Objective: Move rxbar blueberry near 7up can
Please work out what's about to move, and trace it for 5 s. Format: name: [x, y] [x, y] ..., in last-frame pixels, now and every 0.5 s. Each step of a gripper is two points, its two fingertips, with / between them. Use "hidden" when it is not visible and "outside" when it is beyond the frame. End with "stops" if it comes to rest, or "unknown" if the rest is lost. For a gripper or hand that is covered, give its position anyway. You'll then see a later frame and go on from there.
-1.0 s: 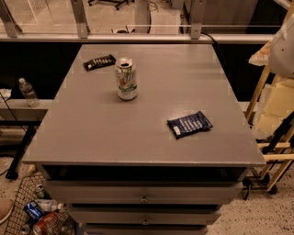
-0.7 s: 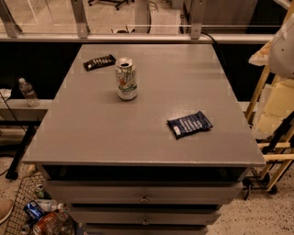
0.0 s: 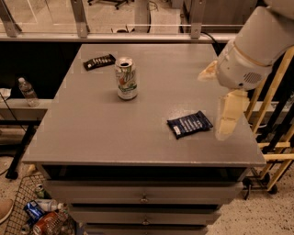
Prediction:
blue rxbar blueberry bar: [190, 125] [190, 125] [190, 125] [190, 125] [190, 125] [190, 124] [188, 121] [192, 110] [190, 106] [179, 94] [167, 84]
robot gripper: [198, 78]/[220, 138] [182, 88]/[208, 140] [175, 96]/[201, 144] [174, 103]/[197, 144] [177, 110]/[192, 139] [179, 114]/[188, 133] [179, 111]/[185, 129] [183, 100]/[189, 119] [181, 95]/[187, 113] [170, 85]/[176, 102] [158, 75]/[164, 91]

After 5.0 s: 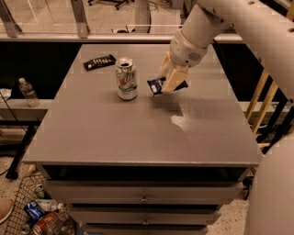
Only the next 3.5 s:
blue rxbar blueberry bar: [167, 84] [161, 84] [155, 84] [155, 85] [154, 87] [154, 91] stops
robot gripper: [158, 75]/[164, 91] [153, 75]/[157, 91] [147, 75]/[151, 90] [147, 76]/[151, 91] [146, 78]/[150, 92] [144, 71]/[153, 98] [151, 62]/[163, 101] [158, 58]/[171, 101]

